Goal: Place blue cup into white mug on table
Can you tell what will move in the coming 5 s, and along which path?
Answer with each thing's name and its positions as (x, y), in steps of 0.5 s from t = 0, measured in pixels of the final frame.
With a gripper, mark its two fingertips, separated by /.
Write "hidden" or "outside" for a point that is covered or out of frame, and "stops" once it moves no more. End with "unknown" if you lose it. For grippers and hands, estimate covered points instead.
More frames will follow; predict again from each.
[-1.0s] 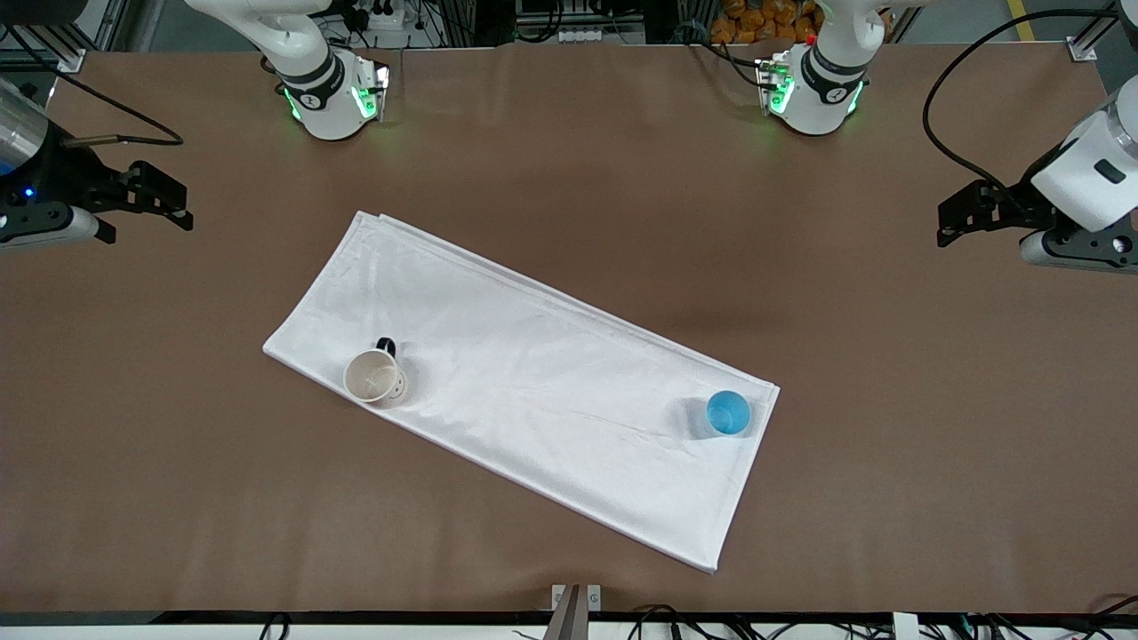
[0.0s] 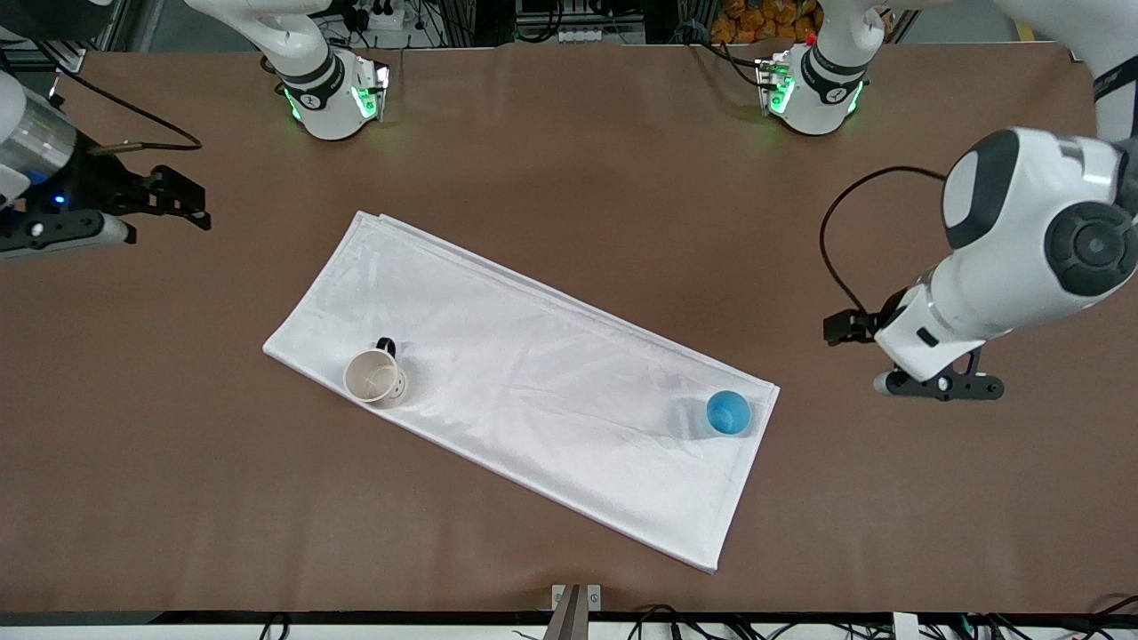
white mug with black handle: (375, 375) (375, 375) (375, 375) (375, 375) (375, 378) (395, 381) (474, 353) (581, 291) (622, 261) stops
blue cup: (727, 412) (727, 412) (727, 412) (727, 412) (745, 412) (790, 395) (823, 364) (820, 350) (826, 346) (800, 329) (755, 290)
robot's left gripper: (832, 342)/(894, 345) (773, 392)/(826, 392) (737, 407)/(787, 403) (736, 416)/(761, 411) (748, 421)/(751, 421) (829, 398)/(832, 398) (843, 364)/(846, 364) (838, 356)/(840, 356) (846, 351)/(849, 351) (820, 334)/(822, 335) (769, 293)/(771, 293)
robot's right gripper: (139, 236)/(207, 224) (273, 275)/(332, 268) (341, 313)/(391, 309) (362, 335)/(400, 334) (368, 349)/(390, 349) (381, 356)/(391, 356) (484, 322)/(494, 323) (583, 260)/(593, 259) (615, 231)/(624, 231) (621, 226)/(641, 226) (594, 160)/(649, 160)

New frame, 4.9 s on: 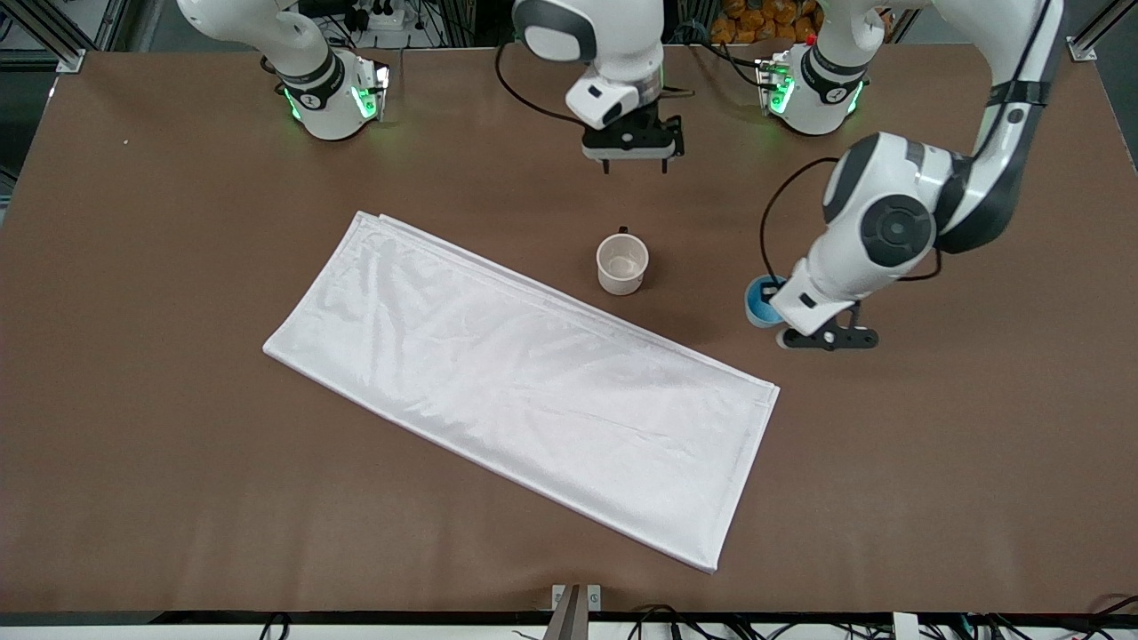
blue cup: (766, 300) (707, 254) (650, 232) (637, 244) (625, 257) stops
robot's left gripper: (784, 305)/(786, 305) (724, 254)/(727, 254) (662, 235)/(664, 235) (637, 256)/(640, 256) (634, 256)/(637, 256) (674, 306)/(711, 305) (812, 332)/(868, 341) (839, 304)/(896, 308) (913, 299)/(978, 300) (927, 282)/(1001, 288) (942, 229)/(1020, 237)
robot's right gripper: (609, 170)/(661, 170) (463, 164)/(529, 160) (253, 247)/(323, 236) (148, 263)/(218, 251) (147, 262)/(218, 249) (145, 263)/(217, 251) (146, 267)/(217, 255) (146, 268)/(216, 256) (129, 269)/(201, 258) (110, 258)/(185, 247) (107, 249)/(183, 237)

